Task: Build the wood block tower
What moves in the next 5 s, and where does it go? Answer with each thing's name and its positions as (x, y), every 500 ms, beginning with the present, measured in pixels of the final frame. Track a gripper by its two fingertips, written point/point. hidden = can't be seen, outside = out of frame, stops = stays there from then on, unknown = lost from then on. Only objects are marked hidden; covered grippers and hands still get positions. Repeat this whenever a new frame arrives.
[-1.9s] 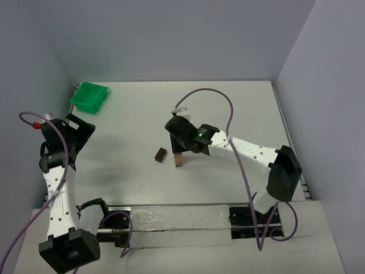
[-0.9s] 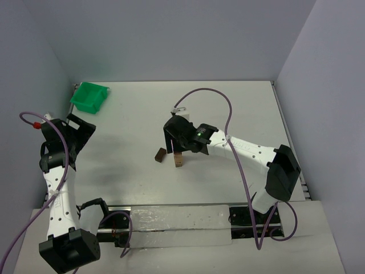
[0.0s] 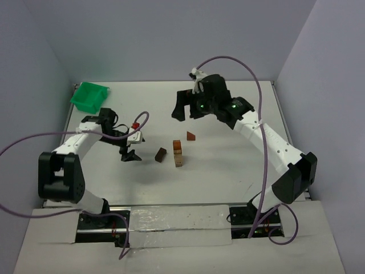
dark brown rectangular block: (161, 155) (161, 155) (161, 155) (160, 154) (158, 153) (157, 152) (158, 141) (167, 144) (171, 143) (173, 142) (175, 143)
robot's left gripper: (145, 142)/(142, 160) (158, 140)/(151, 155) (163, 146)/(154, 160) (164, 146)/(157, 159) (163, 149)/(157, 159) (157, 145)/(153, 157) (156, 135)/(155, 147) (165, 138)/(164, 150) (169, 137)/(169, 149) (172, 137)/(172, 148) (173, 139)/(173, 150)
robot's right gripper: (173, 115)/(190, 110) (188, 103)/(204, 101) (191, 101)/(207, 100) (193, 100)/(208, 100) (193, 100)/(208, 100) (193, 102)/(208, 102) (196, 100)/(211, 100) (196, 100)/(212, 100) (197, 101)/(212, 101) stops

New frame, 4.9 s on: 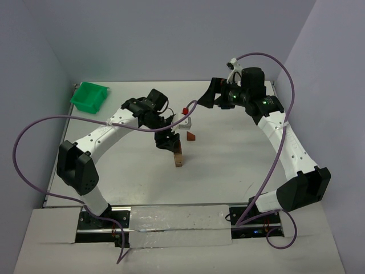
robot's left gripper: (173, 138)/(173, 150) (173, 138)/(173, 149) (175, 138)/(175, 150) (175, 137)/(175, 149) (174, 137)/(174, 149) (173, 138)/(174, 150) (173, 138)/(174, 150) (173, 136)/(174, 152) (173, 135)/(174, 153) (174, 132)/(176, 150) (173, 119)/(176, 138)
robot's right gripper: (198, 101)/(214, 102) (199, 102)/(214, 103) (199, 102)/(214, 103) (199, 103)/(214, 104) (199, 103)/(214, 104) (199, 103)/(214, 104) (199, 103)/(214, 104) (199, 103)/(214, 104) (199, 103)/(214, 104) (199, 103)/(214, 104) (204, 109)/(218, 106)

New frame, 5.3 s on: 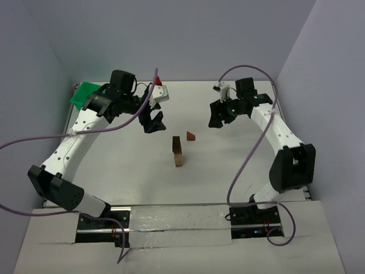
reddish triangular block: (190, 136) (190, 136) (190, 136) (190, 136) (191, 136) (199, 124) (205, 111) (191, 112) (185, 113) (183, 114) (179, 118)
robot's left gripper: (161, 109)/(166, 128) (159, 114)/(163, 132) (159, 115)/(162, 133) (159, 115)/(162, 133) (158, 115)/(161, 133) (154, 115)/(158, 131) (156, 110)/(160, 121) (173, 111)/(175, 116) (177, 108)/(179, 112) (180, 109)/(182, 113) (180, 110)/(182, 113)
robot's right gripper: (209, 126)/(218, 119) (202, 132)/(209, 125) (192, 141)/(200, 131) (186, 140)/(195, 129) (187, 138)/(191, 133) (197, 131)/(201, 128) (203, 109)/(204, 107) (191, 104)/(189, 103) (186, 110)/(183, 108) (184, 110)/(181, 109) (182, 112)/(180, 110)

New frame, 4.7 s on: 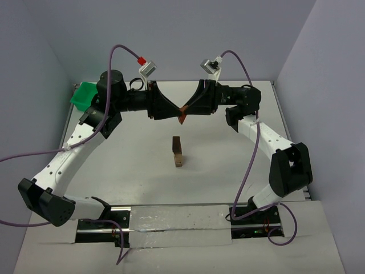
reddish triangular block: (182, 114) (177, 120) (172, 126) (170, 133) (172, 138) (174, 143) stops
robot's left gripper: (181, 109)/(182, 112) (180, 112)/(182, 115) (171, 120)/(176, 121) (166, 131)/(172, 131) (171, 140)/(177, 140) (171, 140)/(177, 140) (171, 138)/(178, 137) (172, 138)/(178, 138) (168, 138)/(184, 137) (168, 127)/(179, 127) (119, 105)/(137, 102)
robot's right gripper: (183, 111)/(180, 109) (182, 112)/(177, 109) (186, 97)/(196, 93) (197, 98)/(211, 94) (197, 99)/(212, 95) (197, 99)/(212, 95) (197, 99)/(212, 95) (197, 99)/(212, 96) (197, 99)/(212, 96) (197, 101)/(212, 97) (205, 107)/(221, 102)

